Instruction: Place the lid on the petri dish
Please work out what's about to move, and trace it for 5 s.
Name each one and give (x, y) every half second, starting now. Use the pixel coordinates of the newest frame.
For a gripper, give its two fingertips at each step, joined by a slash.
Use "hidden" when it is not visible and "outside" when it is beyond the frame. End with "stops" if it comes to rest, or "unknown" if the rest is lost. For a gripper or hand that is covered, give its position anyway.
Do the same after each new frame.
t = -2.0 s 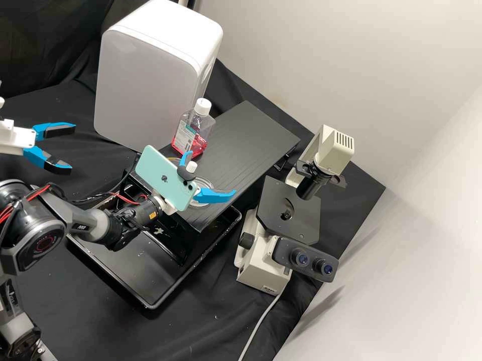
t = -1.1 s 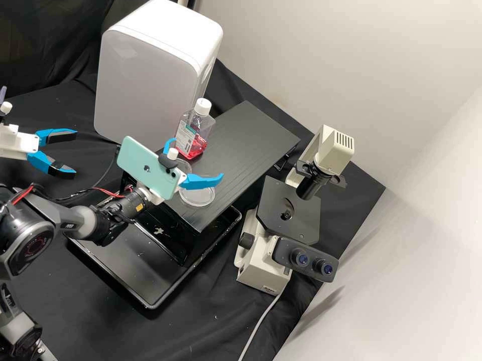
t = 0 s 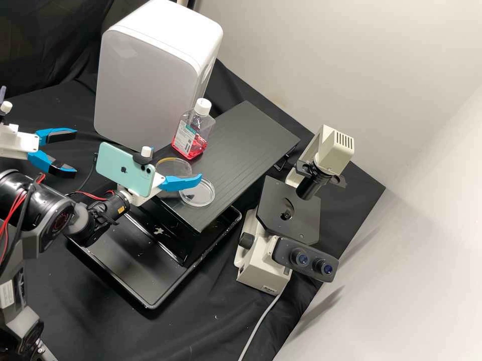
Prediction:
robot's right gripper: (198, 178)/(147, 149) (197, 180)/(146, 151) (197, 186)/(146, 157) (206, 188)/(157, 157) (201, 181)/(166, 159) (201, 181)/(166, 158) (205, 188)/(156, 155) (205, 188)/(156, 155) (204, 187)/(154, 154) (200, 184)/(151, 153) (197, 179)/(162, 156)

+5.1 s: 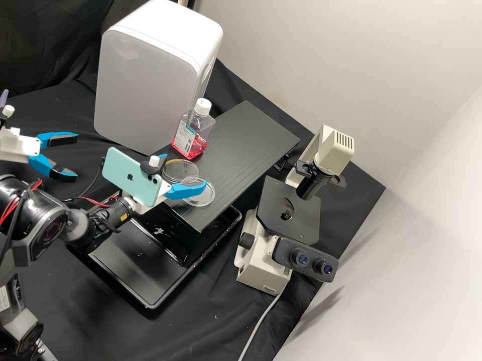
clear petri dish lid: (181, 171) (181, 171) (181, 171) (181, 171) (181, 171) (181, 171) (181, 171) (181, 172) (185, 176) (188, 180) (192, 183)
robot's right gripper: (205, 188)/(156, 155) (202, 184)/(152, 151) (201, 185)/(151, 153) (197, 179)/(162, 156) (197, 179)/(162, 156) (197, 179)/(162, 156) (204, 188)/(171, 163) (208, 193)/(175, 166) (211, 197)/(179, 169) (212, 200)/(180, 171) (213, 201)/(181, 172)

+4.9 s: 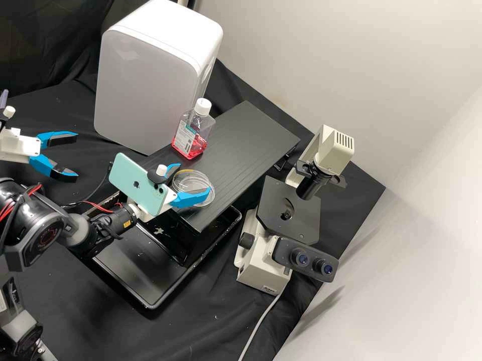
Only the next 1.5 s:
robot's right gripper: (207, 192)/(174, 166) (211, 197)/(179, 169) (212, 199)/(180, 171) (213, 201)/(181, 172)

